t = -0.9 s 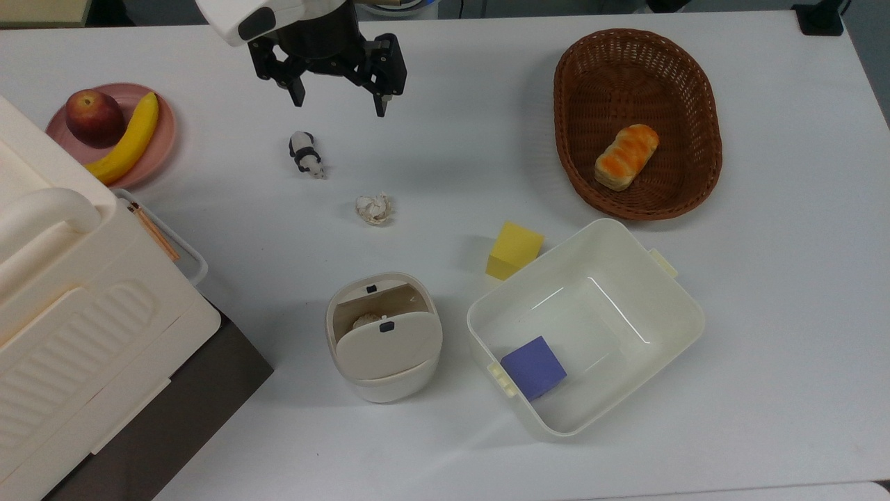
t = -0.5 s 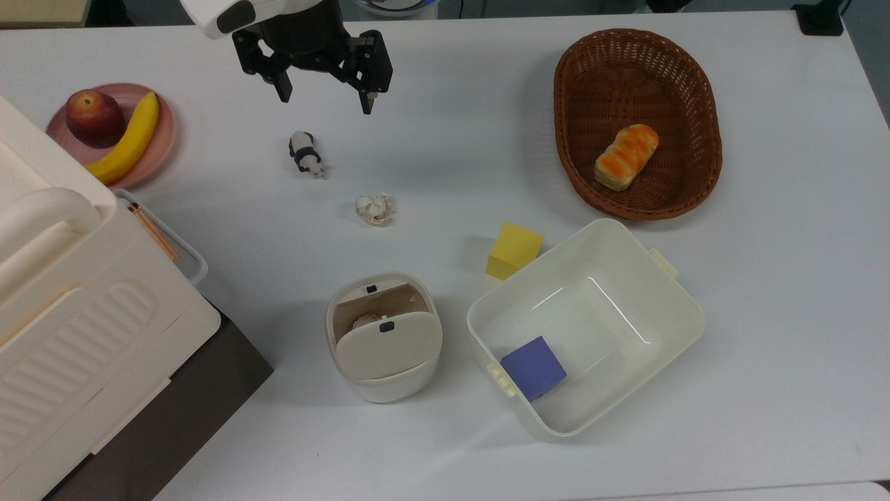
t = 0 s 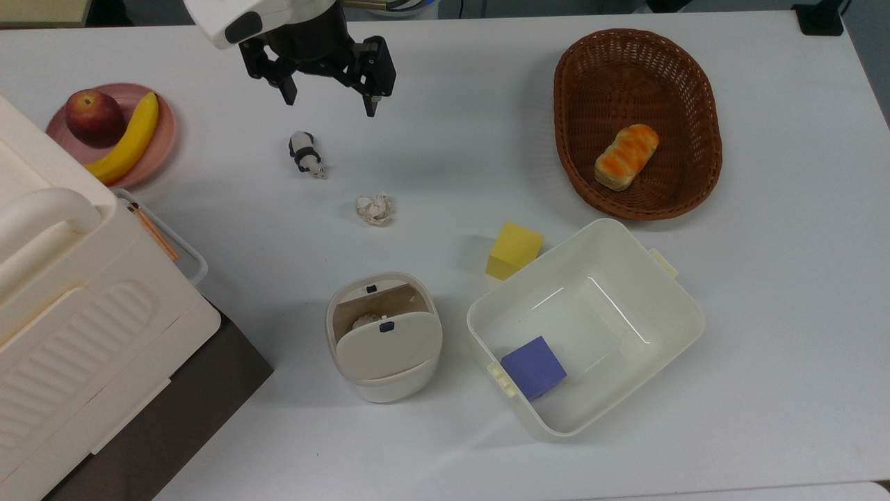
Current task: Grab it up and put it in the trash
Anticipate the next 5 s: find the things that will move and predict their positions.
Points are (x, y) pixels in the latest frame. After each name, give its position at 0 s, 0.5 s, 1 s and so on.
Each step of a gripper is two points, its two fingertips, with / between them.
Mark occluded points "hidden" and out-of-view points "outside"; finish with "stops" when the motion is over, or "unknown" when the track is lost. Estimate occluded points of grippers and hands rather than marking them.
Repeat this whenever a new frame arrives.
crumpled white paper ball: (374, 209) (374, 209) (374, 209) (374, 209) (374, 209) (374, 209) (374, 209) (374, 209) (375, 211) (377, 217) (358, 239)
gripper: (296, 99)/(369, 109) (298, 100)/(370, 109) (301, 101)/(373, 110) (302, 102)/(374, 111) (317, 110)/(388, 112) (349, 152)/(413, 144) (321, 162)/(382, 156) (320, 189)/(379, 184) (352, 206)/(399, 203) (367, 214)/(378, 214) (351, 224)/(363, 225)

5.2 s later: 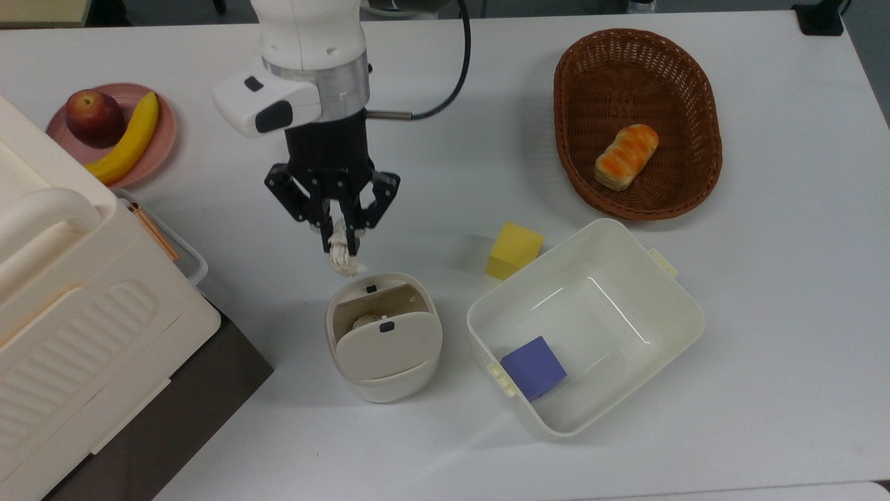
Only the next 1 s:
gripper: (332, 246)/(354, 248) (316, 268)/(387, 284) (323, 185)/(392, 202)

